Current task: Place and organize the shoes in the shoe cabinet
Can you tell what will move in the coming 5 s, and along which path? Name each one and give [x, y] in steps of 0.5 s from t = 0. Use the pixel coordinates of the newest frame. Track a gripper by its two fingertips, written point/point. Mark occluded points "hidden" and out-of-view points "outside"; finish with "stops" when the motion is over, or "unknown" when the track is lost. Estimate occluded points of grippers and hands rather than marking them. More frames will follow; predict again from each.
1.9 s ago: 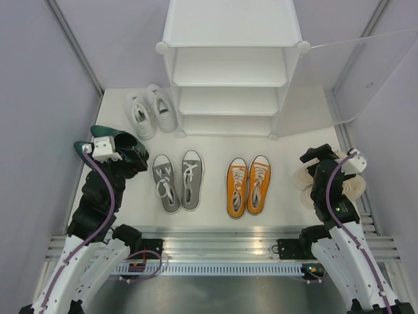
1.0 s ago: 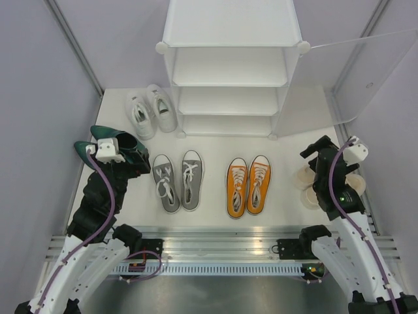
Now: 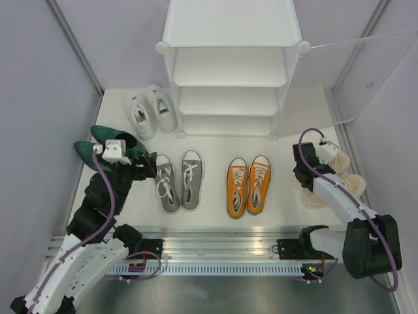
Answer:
beige sneaker: [321, 169] [319, 170] [313, 172] [298, 179] [289, 190] [287, 192] [287, 192] [287, 191] [290, 186] [283, 163] [232, 156]
robot's left gripper: [130, 151]/[155, 152] [133, 151]/[157, 153] [133, 151]/[158, 153] [135, 151]/[159, 153] [137, 152]/[162, 154] [140, 152]/[165, 155] [143, 152]/[167, 156] stops
robot's right gripper: [303, 170]/[309, 175] [305, 170]/[306, 171] [302, 165]/[303, 165] [288, 175]/[289, 175] [282, 178]/[292, 183] [281, 180]/[299, 191] [274, 190]/[294, 200] [273, 190]/[292, 200] [277, 191]/[292, 198] [274, 164]/[292, 170] [222, 163]/[239, 161]

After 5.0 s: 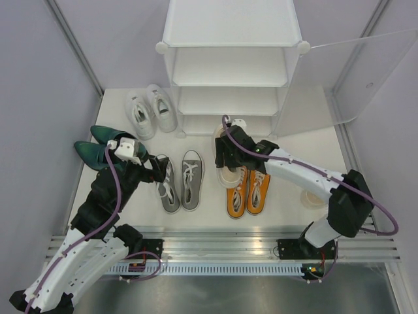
beige sneaker: [227, 155] [212, 144] [210, 140] [208, 135] [210, 139] [210, 139] [210, 139] [209, 137] [208, 133] [206, 124] [204, 119]
robot's right gripper: [218, 161]/[235, 159] [203, 152]/[219, 149] [202, 146]/[218, 142] [200, 138]/[216, 135] [200, 141]/[219, 137] [202, 146]/[221, 142] [205, 162]/[224, 157] [206, 161]/[221, 157] [204, 154]/[219, 150] [199, 142]/[214, 138] [198, 137]/[212, 135]

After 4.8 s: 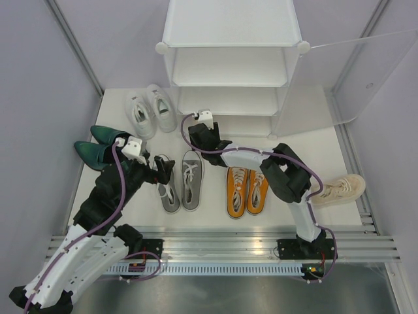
beige sneaker: [204, 120] [204, 117] [204, 115] [202, 113] [200, 111] stops
robot's right gripper: [197, 139]/[212, 136] [198, 133]/[213, 131] [197, 129]/[211, 128] [194, 127]/[208, 126] [191, 124]/[205, 123] [189, 123]/[204, 123] [191, 124]/[207, 124] [191, 129]/[209, 127] [217, 145]/[235, 144] [301, 158]/[319, 175] [313, 185]/[327, 203]

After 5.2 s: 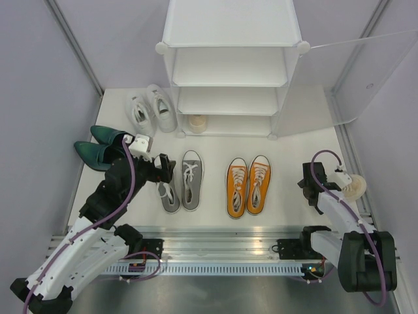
beige sneaker: [335, 191] [321, 180] [297, 167] [294, 166] [296, 168] [295, 167] [287, 163] [270, 162] [242, 162] [228, 155] [233, 146]
robot's right gripper: [307, 188]/[321, 206] [310, 183]/[323, 199] [273, 176]/[291, 184] [274, 179]/[292, 186] [277, 178]/[296, 188] [277, 179]/[294, 187] [270, 174]/[287, 180] [261, 172]/[279, 175] [236, 171]/[254, 168] [217, 168]/[233, 158] [223, 155]/[239, 147]

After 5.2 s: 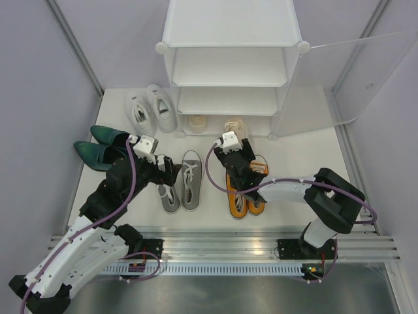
beige sneaker: [235, 142] [229, 134] [223, 126] [219, 121] [218, 120] [218, 120] [218, 120] [218, 118] [218, 115] [218, 114] [218, 112]
robot's right gripper: [227, 148]/[245, 143] [221, 141]/[239, 139] [213, 135]/[230, 134] [211, 135]/[227, 134] [207, 138]/[227, 136] [210, 141]/[230, 139] [214, 145]/[230, 143] [213, 140]/[224, 139] [218, 136]/[227, 135] [217, 132]/[226, 131] [216, 129]/[226, 129]

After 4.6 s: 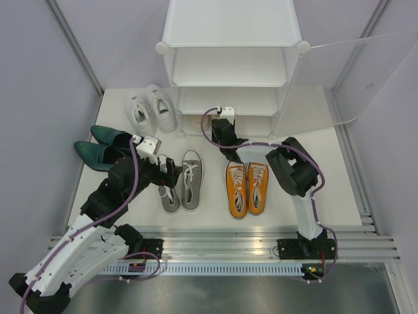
robot's left gripper: [161, 158]/[182, 167] [161, 159]/[182, 168] [161, 159]/[183, 168] [161, 159]/[183, 168] [162, 159]/[183, 168] [162, 159]/[183, 168] [162, 159]/[183, 168] [156, 158]/[179, 166] [150, 156]/[173, 162] stops
robot's right gripper: [217, 131]/[226, 131] [216, 129]/[225, 128] [215, 129]/[224, 128] [203, 131]/[212, 130] [204, 130]/[214, 129] [208, 129]/[219, 127] [211, 131]/[224, 128] [223, 138]/[240, 136] [234, 154]/[250, 154] [231, 172]/[247, 171] [231, 183]/[246, 181]

